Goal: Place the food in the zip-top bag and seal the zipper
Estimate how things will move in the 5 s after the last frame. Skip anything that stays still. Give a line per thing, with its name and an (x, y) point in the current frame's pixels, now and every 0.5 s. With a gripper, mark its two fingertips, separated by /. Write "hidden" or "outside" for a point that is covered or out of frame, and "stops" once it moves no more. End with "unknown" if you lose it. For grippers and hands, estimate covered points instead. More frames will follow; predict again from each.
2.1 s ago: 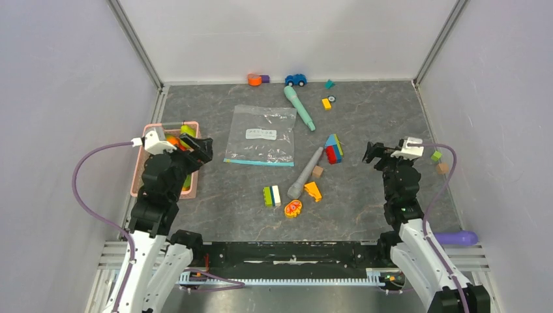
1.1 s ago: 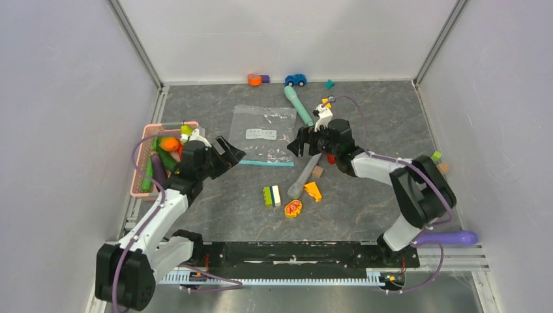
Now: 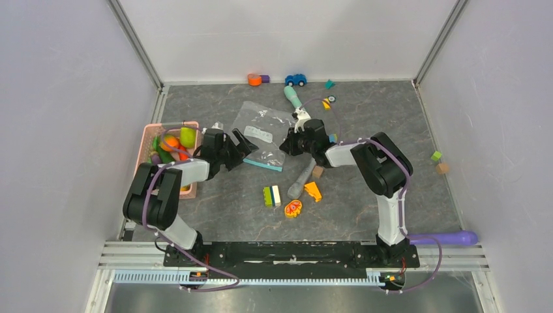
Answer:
clear zip-top bag with blue zipper: (262, 136) (272, 132) (285, 143) (298, 154) (305, 161) (304, 162) (299, 163) (285, 161) (277, 159) stops
robot's left gripper: (243, 160)/(257, 148) (241, 165)/(256, 153) (239, 183)/(253, 172) (260, 192)/(275, 184) (265, 181)/(280, 172) (273, 172)/(281, 168) (275, 167)/(275, 167) (253, 159)/(253, 159) stops
robot's right gripper: (281, 147)/(282, 147) (284, 136)/(284, 136) (314, 161)/(314, 161) (316, 168)/(316, 168) (313, 169)/(313, 169) (308, 174)/(308, 174) (301, 175)/(308, 174) (295, 172)/(311, 153) (268, 188)/(279, 161) (269, 185)/(282, 160) (273, 179)/(288, 156)

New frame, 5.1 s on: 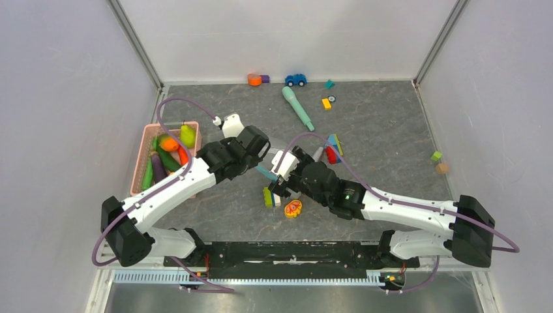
robot's left gripper: (252, 157)/(252, 157) (252, 157)/(252, 157) (252, 157)/(252, 157) (252, 157)/(252, 157) (252, 157)/(252, 157) (252, 157)/(252, 157) (252, 157)/(252, 157) (256, 160)/(256, 160) (248, 161)/(266, 153) (240, 164)/(261, 157) (247, 164)/(268, 158)
robot's right gripper: (273, 179)/(288, 155) (273, 182)/(287, 157) (272, 185)/(285, 160) (274, 182)/(289, 157) (274, 186)/(287, 161) (276, 182)/(292, 158) (283, 175)/(299, 154) (279, 177)/(291, 159) (281, 166)/(281, 166) (288, 165)/(288, 165) (284, 162)/(284, 162)

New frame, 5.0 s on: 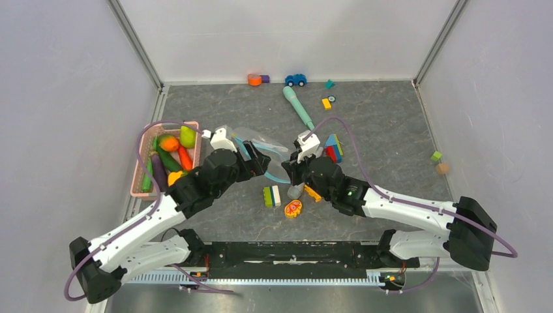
clear zip-top bag with blue zipper: (265, 155) (270, 158) (278, 170) (284, 159) (290, 144) (315, 148) (311, 153) stops
robot's left gripper: (247, 164)/(268, 158) (256, 159)/(261, 157) (264, 158)/(264, 158) (254, 161)/(256, 161) (252, 154)/(261, 154) (284, 148)/(306, 151) (243, 156)/(267, 154) (177, 162)/(196, 144) (157, 180)/(170, 159) (152, 174)/(164, 154) (151, 170)/(164, 151)
robot's right gripper: (283, 162)/(283, 162) (282, 167)/(284, 166) (269, 158)/(284, 149) (303, 130)/(305, 129) (314, 134)/(314, 134) (335, 135)/(335, 135) (322, 146)/(322, 146) (318, 151)/(318, 151) (321, 151)/(321, 151) stops

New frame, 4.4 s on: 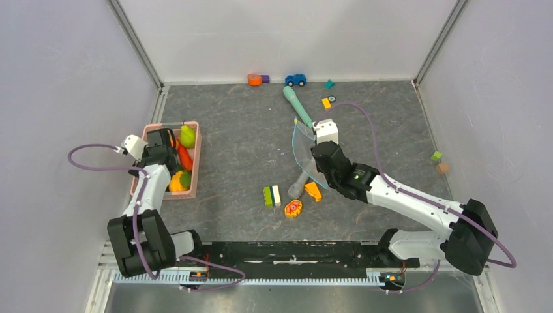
purple toy eggplant: hidden hidden (163, 172) (165, 171) (167, 168) (169, 166) (169, 167) (169, 167) (169, 168) (171, 165) (178, 151)
robot's left gripper: (152, 178)/(164, 157) (150, 169)/(164, 150) (153, 172)/(165, 156) (157, 169)/(164, 159) (157, 169)/(165, 158) (161, 163)/(163, 160) (161, 164)/(161, 164) (156, 172)/(165, 159) (160, 173)/(167, 164) (155, 164)/(162, 154) (166, 147)/(174, 139)

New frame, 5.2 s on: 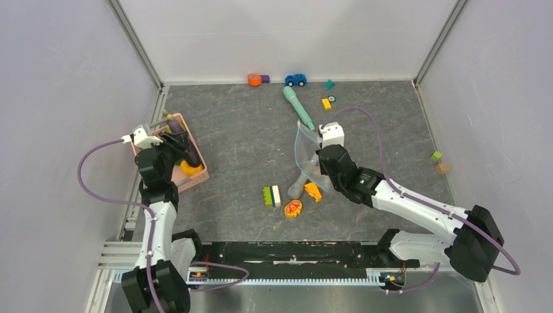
clear zip-top bag with blue zipper: (314, 156) (311, 154) (298, 149) (290, 154) (289, 160) (289, 161) (289, 162) (285, 161) (276, 151) (279, 144) (282, 137)
purple toy eggplant: (184, 141) (246, 133) (277, 120) (277, 119) (277, 135) (278, 151) (278, 160) (275, 161) (267, 151) (273, 141) (278, 132)
robot's left gripper: (177, 138)/(185, 132) (251, 131)/(259, 133) (281, 112)/(291, 114) (268, 106)/(279, 106) (272, 128)/(284, 129) (266, 140)/(291, 143) (243, 156)/(268, 155) (246, 165)/(267, 163) (253, 144)/(253, 144) (257, 137)/(257, 137) (257, 126)/(257, 126)
robot's right gripper: (325, 154)/(325, 154) (323, 154)/(323, 154) (310, 135)/(310, 135) (297, 138)/(297, 138) (295, 142)/(295, 142) (293, 143)/(293, 143) (294, 147)/(294, 147) (290, 151)/(290, 151) (291, 143)/(291, 143) (292, 143)/(292, 143) (290, 125)/(291, 125)

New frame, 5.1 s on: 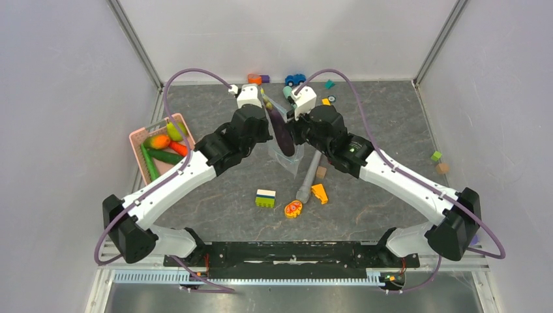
clear zip-top bag with blue zipper: (283, 135) (277, 147) (276, 149) (273, 148) (270, 148) (272, 145) (275, 141) (278, 137) (285, 138) (285, 141) (284, 144)
purple toy eggplant: (280, 129) (280, 136) (279, 140) (277, 137) (274, 132) (272, 132) (272, 134) (269, 136) (282, 144) stops
robot's left gripper: (266, 124)/(266, 124) (271, 129)/(271, 129) (272, 132)/(272, 132) (274, 135)/(274, 135) (274, 134)/(274, 134) (269, 134)/(269, 134) (264, 136)/(264, 136) (243, 132)/(243, 132) (257, 134)/(279, 133) (229, 144)/(254, 139) (178, 172)/(197, 155)
robot's right gripper: (286, 123)/(290, 121) (294, 133)/(312, 122) (287, 134)/(304, 124) (280, 135)/(287, 132) (275, 143)/(282, 140) (284, 132)/(301, 122) (292, 145)/(294, 143) (305, 118)/(305, 118) (301, 123)/(301, 123) (296, 117)/(296, 117) (292, 119)/(292, 119)

